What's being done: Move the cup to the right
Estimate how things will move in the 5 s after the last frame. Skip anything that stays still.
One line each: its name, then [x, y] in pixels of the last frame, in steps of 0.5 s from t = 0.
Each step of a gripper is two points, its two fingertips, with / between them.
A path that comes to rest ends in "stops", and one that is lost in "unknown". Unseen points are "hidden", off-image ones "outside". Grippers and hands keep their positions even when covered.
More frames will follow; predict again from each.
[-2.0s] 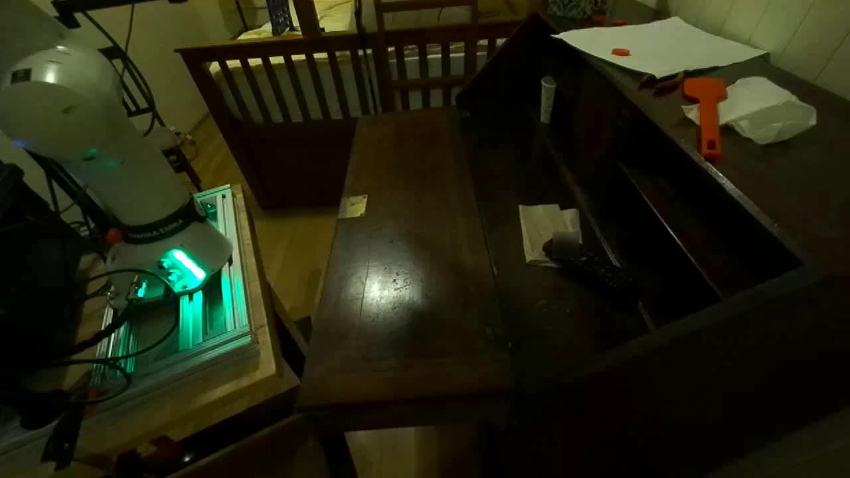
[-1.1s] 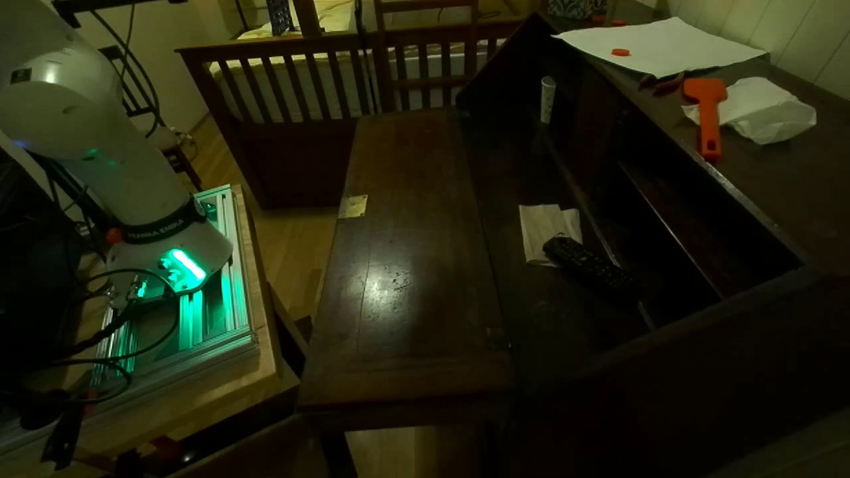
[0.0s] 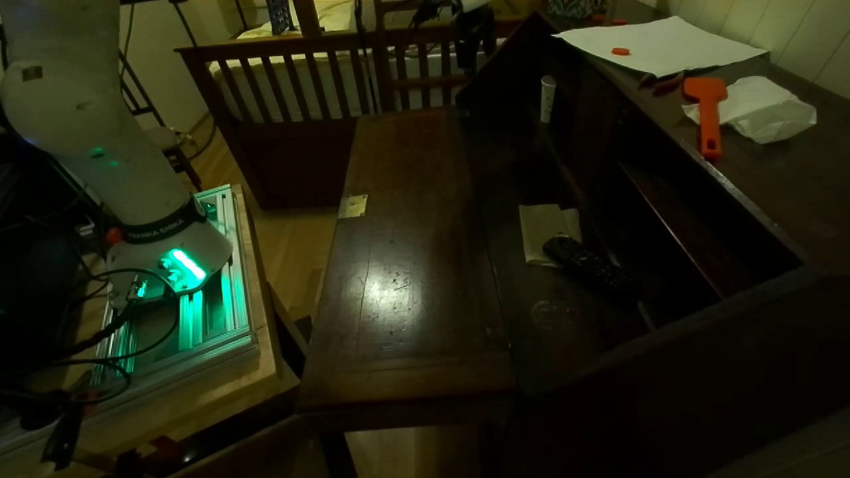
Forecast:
gripper: [474, 76]/[489, 53] [479, 77]/[494, 55] [479, 78]/[494, 56] [485, 89]/[502, 68] [498, 94]/[518, 72] [518, 99]/[537, 73] [524, 105]/[543, 79] [528, 106]/[546, 79] [528, 113]/[547, 87] [521, 115]/[540, 91] [528, 108]/[537, 97]

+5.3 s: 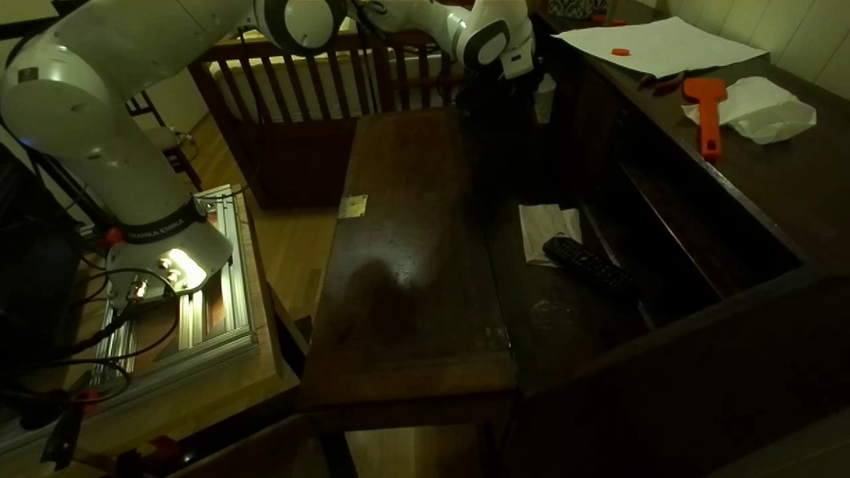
white patterned paper cup: [545, 100] [539, 98] [531, 98] [517, 94] [503, 89] [496, 89] [517, 108] [538, 126] [543, 139] [559, 157] [569, 187]
gripper: [532, 102]/[536, 97] [527, 97]/[531, 92] [519, 92]/[519, 91] [514, 94]/[514, 93] [476, 82]/[476, 82] [482, 72]/[483, 72] [485, 75]/[485, 74] [523, 99]/[524, 99] [528, 120]/[530, 120] [542, 134]/[544, 134] [553, 168]/[554, 168]

